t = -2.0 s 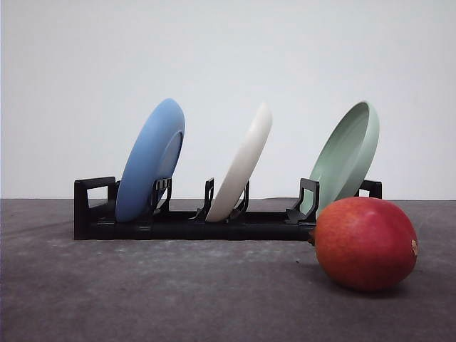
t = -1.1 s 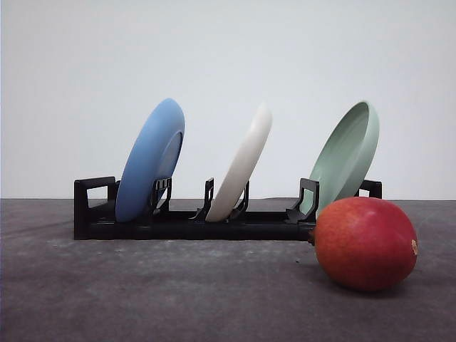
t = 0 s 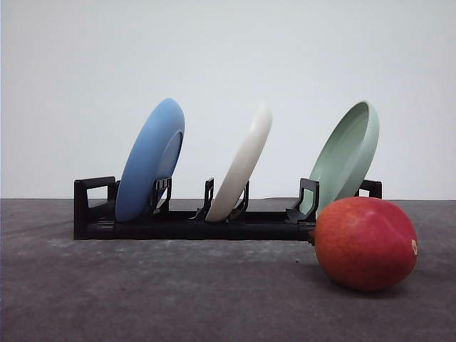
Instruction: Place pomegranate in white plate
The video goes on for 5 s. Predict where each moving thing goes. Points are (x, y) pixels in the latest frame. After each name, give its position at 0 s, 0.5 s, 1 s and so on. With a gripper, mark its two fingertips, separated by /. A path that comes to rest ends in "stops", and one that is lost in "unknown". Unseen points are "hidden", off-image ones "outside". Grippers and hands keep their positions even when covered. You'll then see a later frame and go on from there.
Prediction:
white plate: (239, 162) (239, 162) (239, 162) (239, 162) (239, 162) (239, 162) (239, 161) (239, 146) (232, 94) (201, 58) (149, 107)
left gripper: outside (48, 26)/(55, 21) (58, 25)/(88, 9) (155, 21)/(186, 6) (239, 95)/(276, 95) (242, 143)/(283, 148) (250, 140)/(269, 145) (246, 118)/(266, 124) (239, 64)/(261, 68) outside (132, 114)/(154, 116)
right gripper: outside outside (436, 23)/(441, 28) (433, 20)/(455, 48) (433, 20)/(455, 56) stops

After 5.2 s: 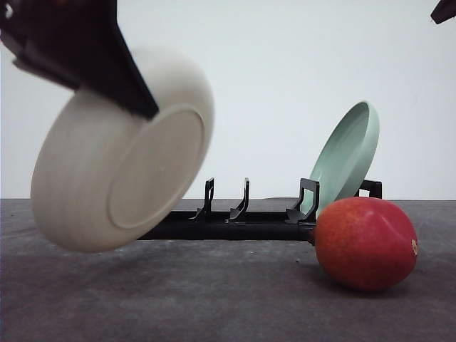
white plate: (123, 150) (159, 211) (178, 253) (185, 264) (190, 266) stops
red pomegranate: (366, 244) (366, 244) (366, 244) (366, 244) (366, 244) (366, 244) (366, 244) (366, 244) (365, 244) (364, 244) (341, 171)
left gripper: (132, 114)/(154, 116) (150, 215)/(166, 229) (162, 267)/(179, 289) (149, 217)/(178, 231) (105, 132)/(148, 128) (18, 93)/(62, 75) (0, 81)/(37, 61) stops
right gripper: (433, 20)/(455, 56) (433, 20)/(455, 56) (433, 20)/(455, 56) (433, 20)/(455, 56) (433, 19)/(455, 55) (425, 21)/(454, 59) (380, 73)/(431, 107) (329, 168)/(401, 182) (319, 223)/(399, 224) (318, 236)/(397, 229) (300, 162)/(375, 158)

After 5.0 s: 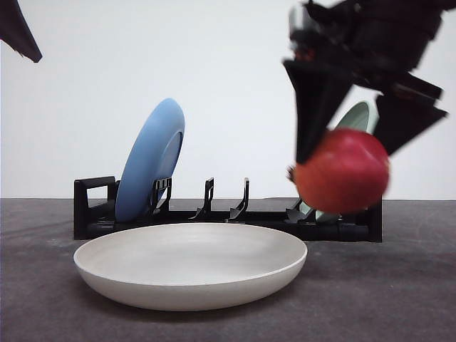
red pomegranate: (341, 171) (280, 197) (218, 223) (205, 233) stops
left gripper: (0, 81)/(38, 61) (0, 80)/(39, 60) (0, 80)/(39, 60) (0, 80)/(39, 60) (0, 80)/(39, 60) (0, 81)/(38, 61) (0, 83)/(36, 63) (1, 84)/(19, 73) outside outside outside
right gripper: (300, 162)/(375, 158) (239, 189)/(314, 183) (178, 215)/(253, 209) (163, 224)/(239, 219) (156, 136)/(225, 148) (221, 106)/(284, 125) (304, 95)/(362, 118) (354, 98)/(380, 109) (364, 102)/(371, 106) stops

